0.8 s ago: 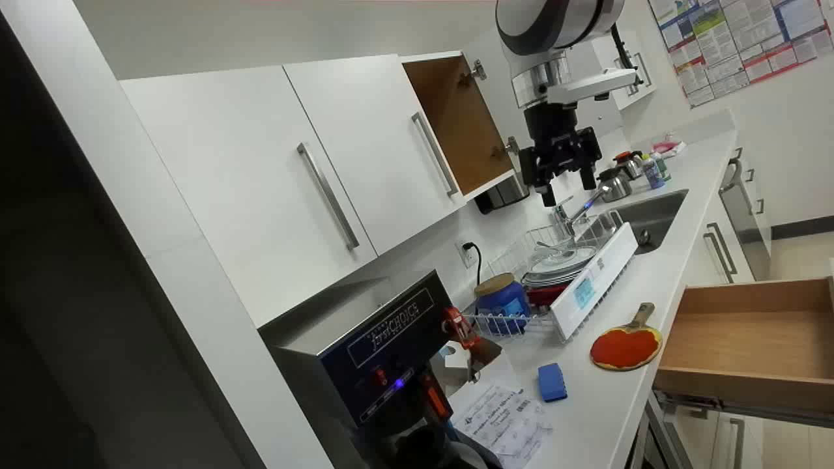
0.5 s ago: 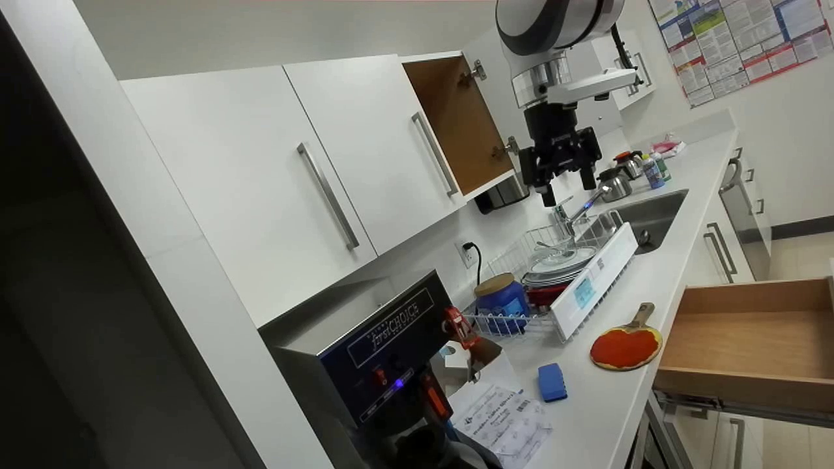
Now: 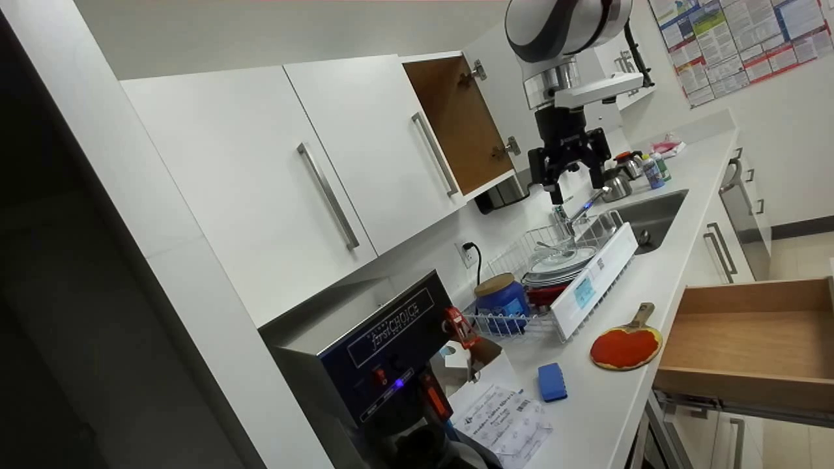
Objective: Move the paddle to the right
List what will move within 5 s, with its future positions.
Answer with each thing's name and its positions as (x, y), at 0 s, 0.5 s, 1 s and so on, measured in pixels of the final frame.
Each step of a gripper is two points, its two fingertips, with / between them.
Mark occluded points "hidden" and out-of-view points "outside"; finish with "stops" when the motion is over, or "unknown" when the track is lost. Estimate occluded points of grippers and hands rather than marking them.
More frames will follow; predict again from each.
gripper: (595, 189)/(558, 203) (626, 204)/(586, 215) (640, 238)/(600, 247) (639, 241)/(599, 250) (634, 261)/(595, 266) (648, 287)/(611, 290) (650, 290)/(614, 292) (654, 303)/(617, 306) (650, 312)/(615, 316) (648, 315)/(615, 319) (641, 319)/(618, 322)

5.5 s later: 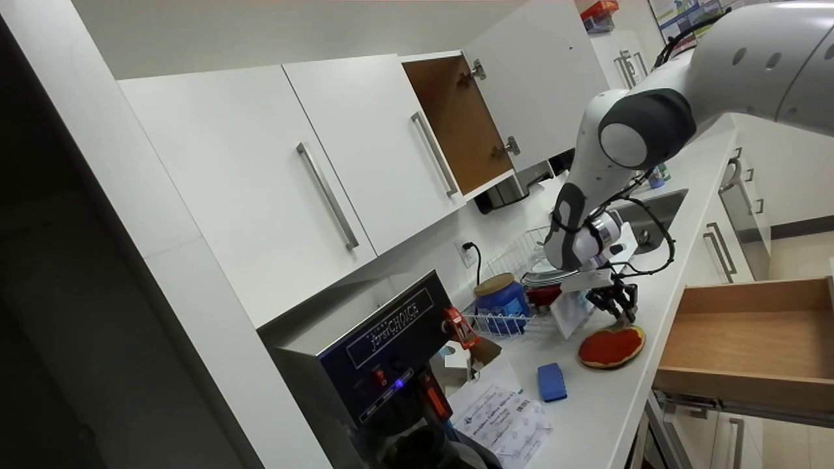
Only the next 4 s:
red table tennis paddle: (612, 343) (622, 327) (633, 311) (646, 292) (642, 284) (636, 289) (632, 295) stops
gripper: (631, 319)/(621, 320) (636, 309)/(626, 310) (654, 289)/(644, 290) (670, 272)/(659, 272) (663, 262)/(653, 262) (657, 269)/(647, 270) (650, 277)/(641, 278) (654, 280)/(632, 281) (655, 273)/(624, 275)

